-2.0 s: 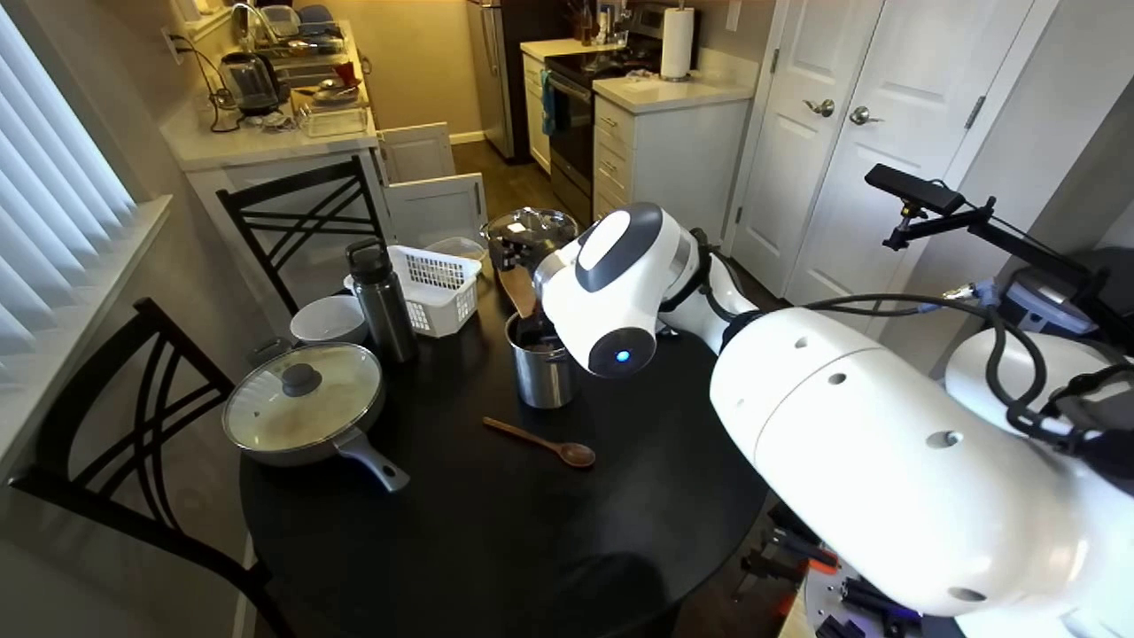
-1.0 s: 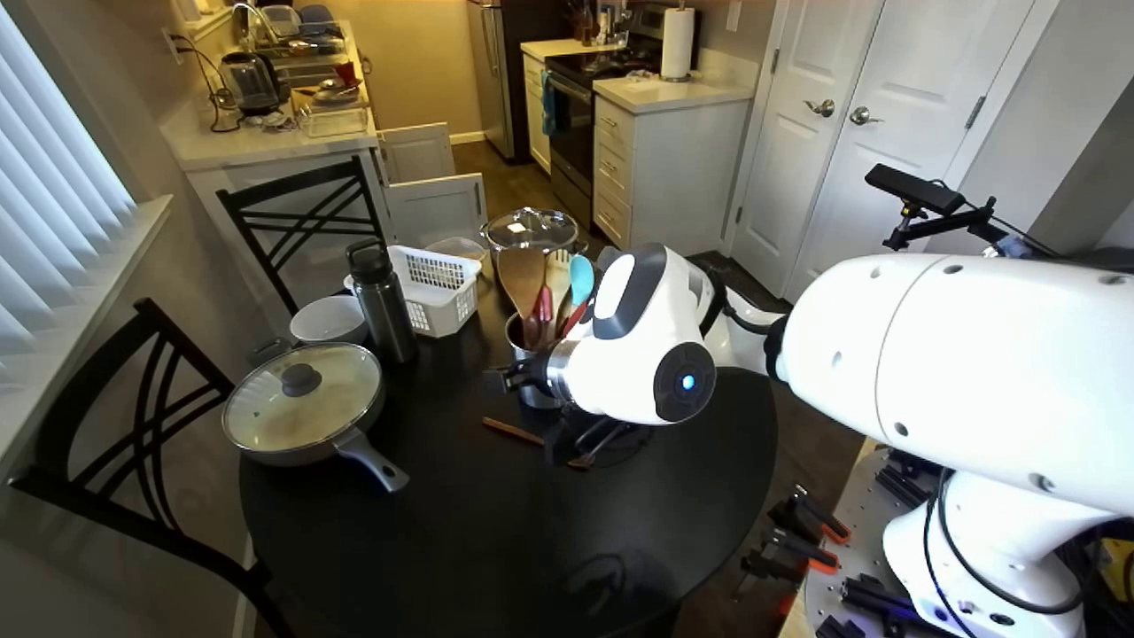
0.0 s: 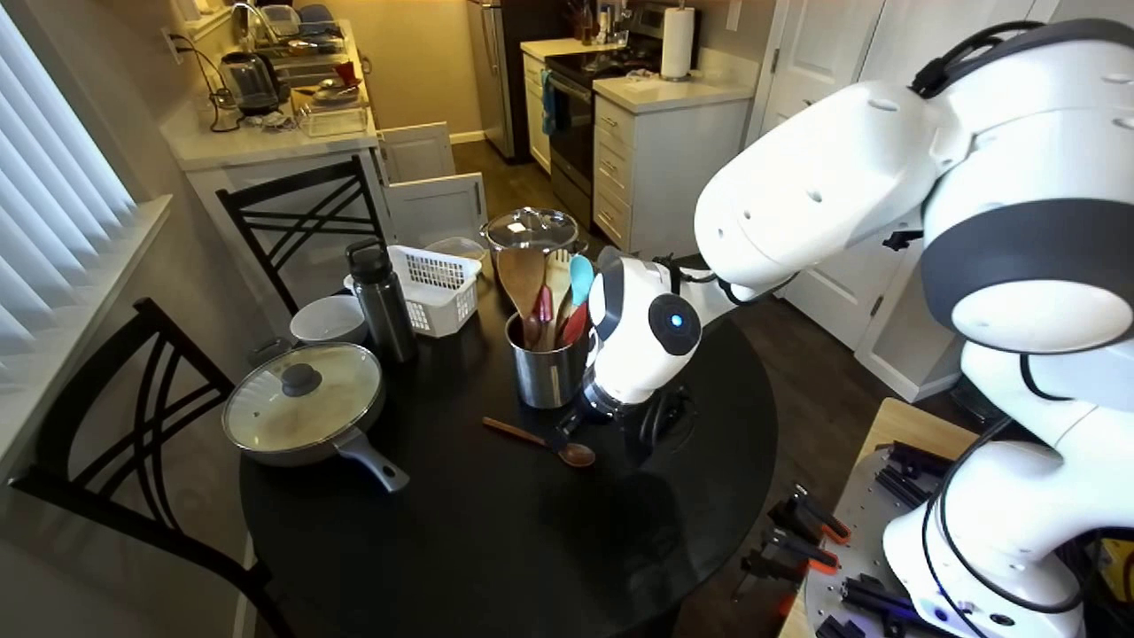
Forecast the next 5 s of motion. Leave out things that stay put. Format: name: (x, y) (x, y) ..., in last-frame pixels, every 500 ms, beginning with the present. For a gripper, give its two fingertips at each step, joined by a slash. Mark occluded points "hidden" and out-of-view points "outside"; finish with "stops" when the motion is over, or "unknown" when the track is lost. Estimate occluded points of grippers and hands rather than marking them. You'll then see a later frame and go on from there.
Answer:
gripper: (585, 412)/(551, 441) (625, 434)/(602, 471) (615, 418)/(591, 453) (597, 434)/(565, 463) (569, 408)/(537, 437) (556, 414)/(525, 445) (560, 422)/(532, 456) (553, 433)/(536, 453) stops

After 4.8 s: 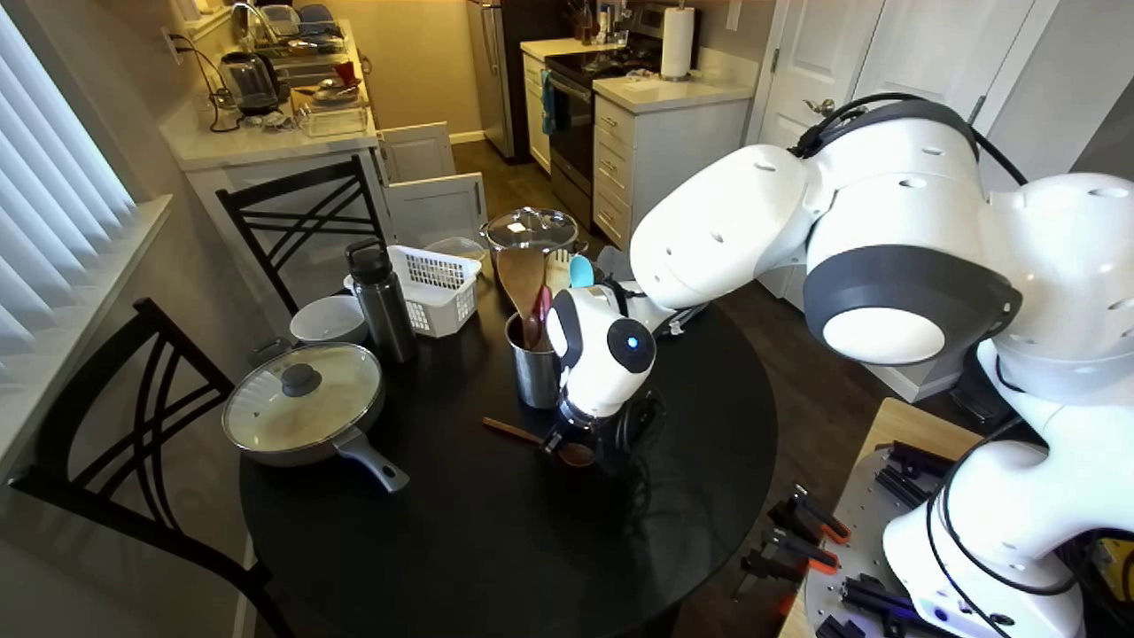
dark wooden spoon: (540, 441) (540, 445) (540, 434) (539, 422) (530, 395) (528, 379) (530, 353) (533, 328) (518, 261) (527, 155) (530, 161)
gripper: (563, 430)/(543, 454) (550, 443)/(544, 451) (561, 458)/(558, 462) (549, 427)/(544, 430) (537, 399)/(532, 400) (534, 381)/(528, 379) (532, 359)/(526, 354) (538, 327)/(533, 323) (525, 273)/(520, 267) (529, 146)/(525, 138) (516, 170)/(511, 163)

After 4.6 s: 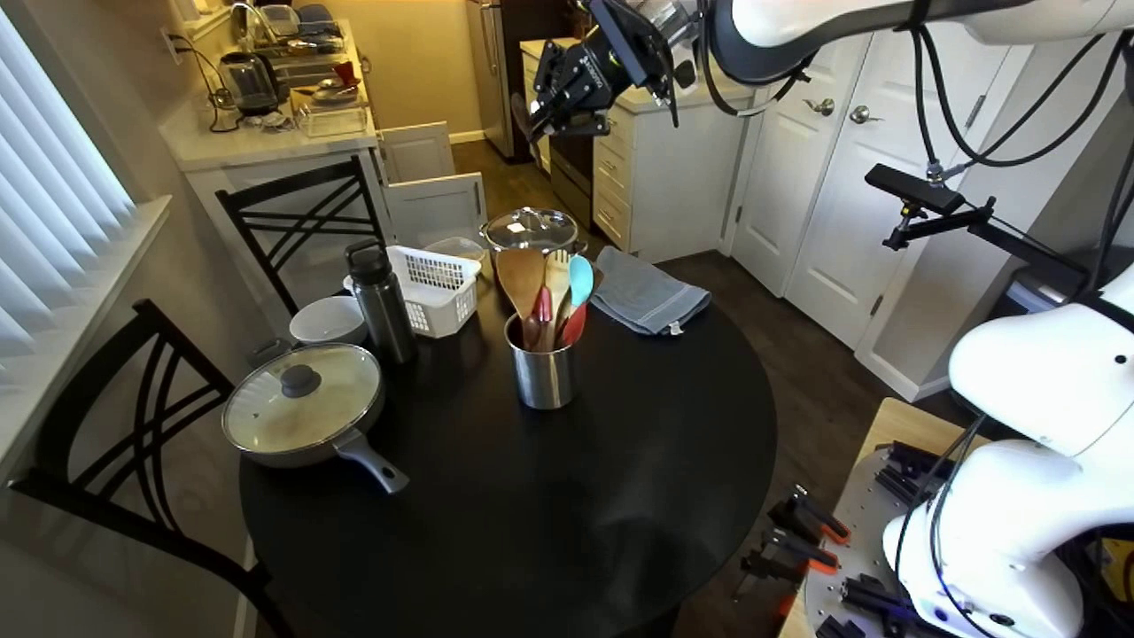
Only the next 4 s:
dark wooden spoon: (530, 133) (530, 168) (530, 203) (529, 231) (525, 234) (521, 237) (528, 337) stops
gripper: (531, 137)/(527, 130) (513, 182)/(508, 176) (525, 214)/(520, 210) (531, 232)/(527, 227) (528, 234)/(523, 230) (523, 239)/(519, 236) (530, 243)/(511, 228) (547, 247)/(510, 219) (575, 278)/(528, 255)

